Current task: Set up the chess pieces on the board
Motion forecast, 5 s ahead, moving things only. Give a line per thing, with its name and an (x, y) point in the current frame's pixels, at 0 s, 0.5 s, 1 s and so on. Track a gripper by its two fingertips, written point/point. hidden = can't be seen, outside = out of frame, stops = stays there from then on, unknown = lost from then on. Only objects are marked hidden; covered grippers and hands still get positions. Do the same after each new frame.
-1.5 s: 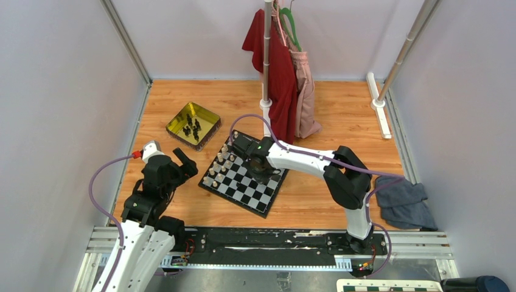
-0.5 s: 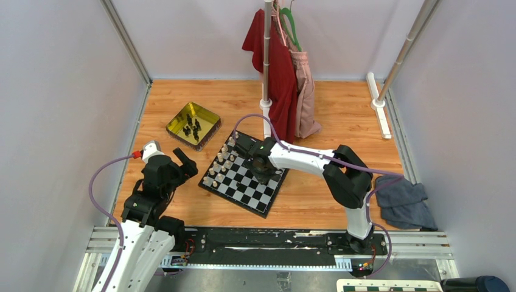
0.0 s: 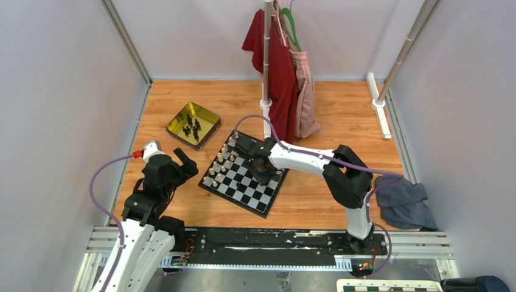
robot's right gripper: (264, 183)/(268, 181) (262, 180)/(267, 177) (252, 177)/(258, 173) (238, 184)/(244, 179) (236, 186)/(242, 181) (235, 187)/(240, 182) (235, 186)/(238, 183) (238, 183)/(238, 183) (254, 183)/(254, 183) (259, 184)/(259, 184) (259, 183)/(259, 183)

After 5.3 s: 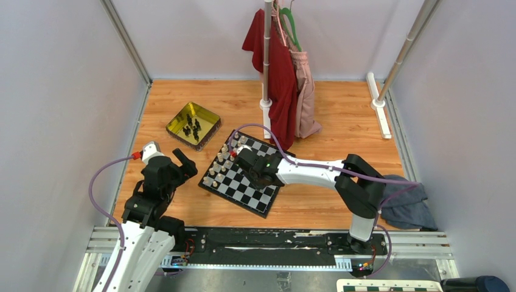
robot's left gripper: (173, 174)/(193, 162) (173, 174)/(193, 162) (173, 174)/(193, 162) (173, 174)/(193, 162) (173, 174)/(193, 162) (173, 174)/(194, 162) (173, 174)/(193, 162) (176, 168)/(196, 154) (176, 160)/(193, 143) (175, 160)/(187, 141) (177, 154)/(189, 135)
robot's right gripper: (259, 183)/(259, 183) (259, 184)/(259, 184) (258, 184)/(258, 184) (260, 186)/(260, 186) (258, 187)/(261, 185) (258, 188)/(261, 185) (251, 181)/(255, 177) (247, 174)/(251, 169) (250, 167)/(254, 163) stops

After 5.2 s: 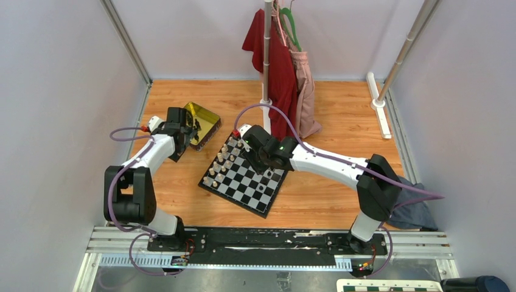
robot's left gripper: (177, 154)/(188, 137) (178, 150)/(189, 133) (178, 150)/(188, 136) (179, 149)/(188, 138) (179, 150)/(186, 143) (180, 149)/(183, 146) (180, 150)/(180, 150) (174, 148)/(175, 148) (169, 146)/(169, 146) (169, 149)/(169, 149) (173, 153)/(173, 153)
robot's right gripper: (254, 167)/(258, 163) (254, 166)/(258, 162) (256, 163)/(260, 160) (255, 162)/(260, 159) (256, 164)/(261, 160) (257, 165)/(261, 161) (257, 164)/(262, 161) (258, 163)/(262, 160) (260, 161)/(264, 158) (266, 157)/(271, 154) (272, 151)/(277, 149)

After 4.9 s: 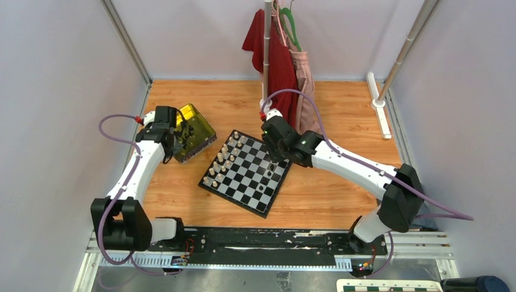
yellow metal tin: (189, 134) (200, 136) (208, 136) (213, 141) (214, 142) (214, 143) (214, 143) (218, 149) (235, 158) (267, 167) (299, 173)
black chess piece: (188, 132) (200, 132) (209, 132) (216, 136) (217, 137) (216, 138) (217, 139) (221, 144) (239, 152) (272, 162) (306, 171)
robot's left gripper: (171, 153)/(171, 153) (179, 155)/(179, 155) (186, 153)/(186, 153) (191, 157)/(191, 157) (192, 158)/(192, 158) (191, 158)/(191, 158) (191, 159)/(191, 159) (184, 159)/(193, 156) (180, 155)/(191, 151) stops
robot's right gripper: (272, 154)/(278, 151) (268, 143)/(275, 140) (253, 133)/(262, 129) (235, 125)/(244, 122) (230, 133)/(239, 129) (230, 133)/(237, 130) (235, 132)/(235, 132) (237, 135)/(237, 135) (255, 143)/(255, 143) (288, 153)/(288, 153) (327, 169)/(327, 169)

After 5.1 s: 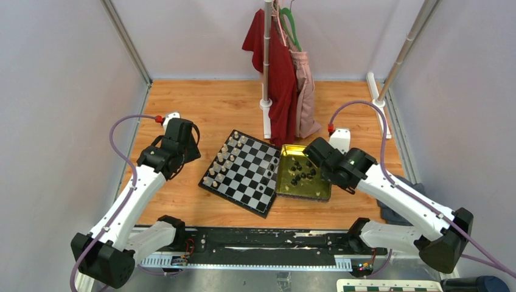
yellow metal tin: (304, 173) (315, 171) (320, 168) (321, 163) (321, 160) stops
black chess piece: (310, 172) (322, 168) (327, 164) (329, 159) (329, 156) stops
robot's left gripper: (185, 155)/(195, 151) (188, 152)/(199, 148) (190, 150)/(200, 146) (192, 148)/(201, 144) (193, 151)/(202, 147) (193, 151)/(203, 147) stops
robot's right gripper: (332, 172)/(332, 172) (346, 177)/(346, 177) (346, 172)/(346, 172) (346, 168)/(346, 168) (343, 165)/(349, 167) (345, 153)/(352, 155) (338, 146)/(344, 148) (330, 147)/(336, 148) (328, 148)/(334, 149) (328, 149)/(332, 150) (329, 148)/(329, 148)

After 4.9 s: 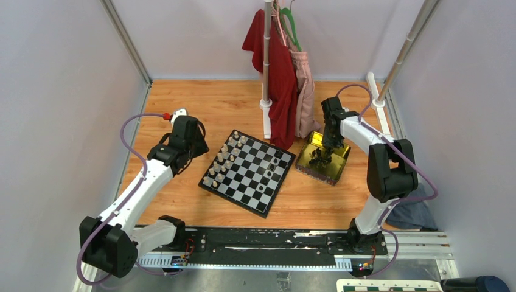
black chess piece: (327, 152) (327, 152) (326, 149) hidden hidden hidden (272, 179) stops
robot's left gripper: (196, 148)/(205, 145) (196, 148)/(205, 145) (195, 151)/(205, 148) (189, 156)/(207, 150) (186, 159)/(209, 151) (184, 161)/(207, 153) stops
robot's right gripper: (329, 149)/(330, 149) (329, 148)/(329, 148) (322, 145)/(322, 145) (315, 151)/(315, 151) (299, 164)/(299, 164) (281, 172)/(281, 172) (275, 175)/(275, 175) (272, 178)/(272, 178) (273, 181)/(273, 181) (271, 183)/(276, 180) (269, 178)/(275, 175)

